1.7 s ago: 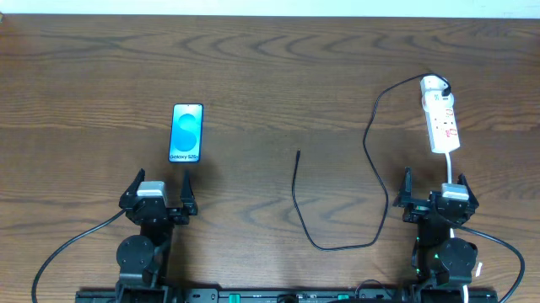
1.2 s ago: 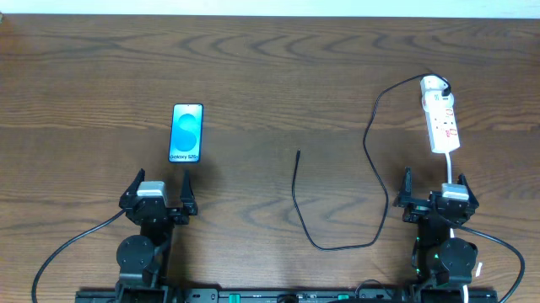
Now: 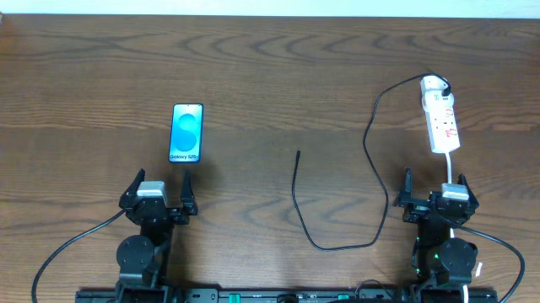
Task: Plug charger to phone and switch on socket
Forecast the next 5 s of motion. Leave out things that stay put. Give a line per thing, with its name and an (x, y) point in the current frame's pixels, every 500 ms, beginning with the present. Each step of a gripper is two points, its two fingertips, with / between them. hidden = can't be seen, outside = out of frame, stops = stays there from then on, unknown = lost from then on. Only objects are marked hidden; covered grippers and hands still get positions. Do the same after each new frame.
robot's left gripper: (145, 171)/(186, 172) (145, 171)/(186, 172) (145, 171)/(186, 172) (145, 171)/(186, 172) (148, 176)/(188, 176) (138, 162)/(181, 162) (139, 150)/(183, 152) (143, 132)/(187, 135) (148, 115)/(191, 118) (154, 105)/(195, 108) (147, 112)/(186, 112)

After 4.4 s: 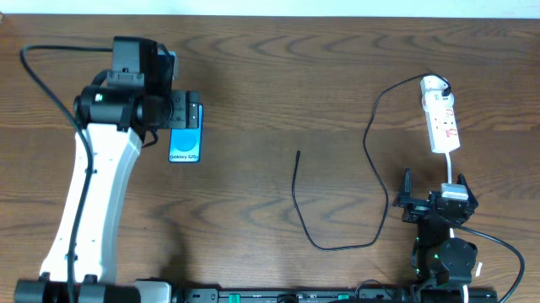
robot's left gripper: (153, 107)/(194, 109) (151, 111)/(190, 111) (146, 118)/(183, 117) (153, 128)/(189, 127) (154, 127)/(189, 127) (153, 125)/(192, 125) (151, 113)/(191, 113) (164, 110)/(203, 111) (164, 110)/(202, 110) (166, 118)/(204, 118) (166, 122)/(204, 122)

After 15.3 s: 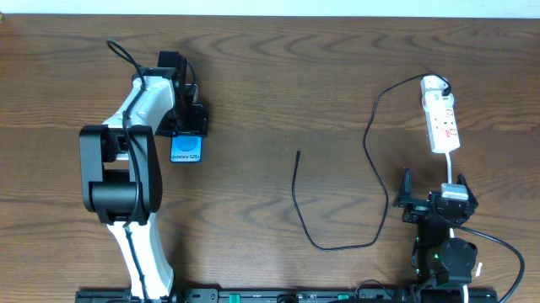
blue-screen Galaxy phone: (187, 133) (187, 133) (187, 133) (187, 133) (187, 134) (187, 134) (186, 130) (207, 121) (236, 112) (250, 110) (253, 108)
robot's left gripper: (175, 133)/(203, 135) (176, 133)/(201, 135) (176, 133)/(201, 135) (176, 133)/(201, 135) (176, 134)/(201, 135) (175, 135)/(201, 137) (173, 130)/(199, 132) (197, 121)/(221, 119) (232, 118)/(248, 102) (249, 118)/(256, 89) (253, 120)/(256, 87)

